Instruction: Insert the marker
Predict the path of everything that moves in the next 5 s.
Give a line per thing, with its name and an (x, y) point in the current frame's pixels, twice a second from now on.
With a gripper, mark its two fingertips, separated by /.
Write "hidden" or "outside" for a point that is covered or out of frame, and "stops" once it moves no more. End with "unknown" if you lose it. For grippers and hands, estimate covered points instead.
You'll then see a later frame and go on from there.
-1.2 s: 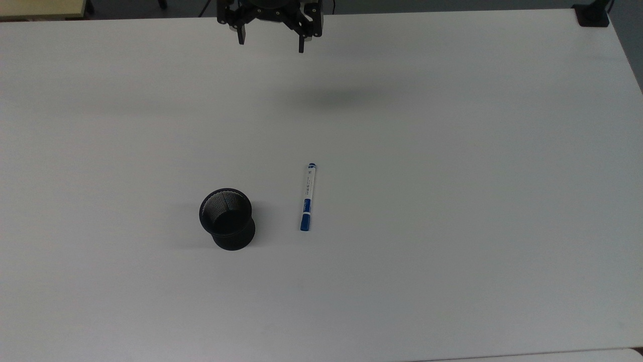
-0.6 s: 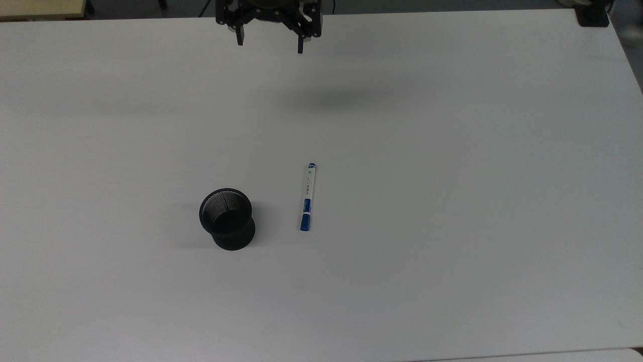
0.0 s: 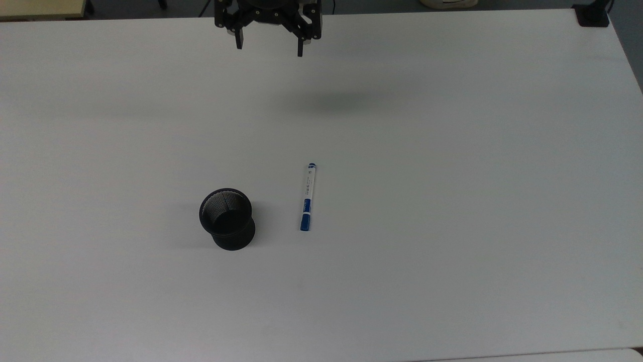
blue and white marker: (308, 197) (308, 197) (308, 197) (308, 197) (308, 197) (307, 197) (304, 197) (304, 199) (280, 188) (197, 233) (202, 237)
gripper: (243, 46)/(298, 53) (243, 96)/(298, 102) (254, 160)/(304, 165) (274, 194)/(321, 200) (281, 210)/(312, 215) (288, 214)/(313, 218) (296, 217)/(307, 219) (298, 220)/(306, 221) (271, 198)/(282, 200) (189, 210)/(202, 213) (195, 224)/(205, 227)

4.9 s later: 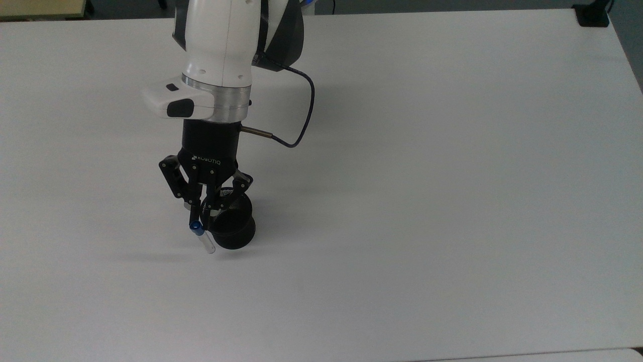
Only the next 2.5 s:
blue and white marker: (203, 237) (199, 235) (203, 206) (231, 204) (244, 212) (226, 207)
gripper: (195, 224)/(205, 227) (190, 220)/(201, 223) (194, 189)/(204, 191) (212, 185)/(237, 191) (250, 153)/(302, 166) (286, 70)/(341, 75)

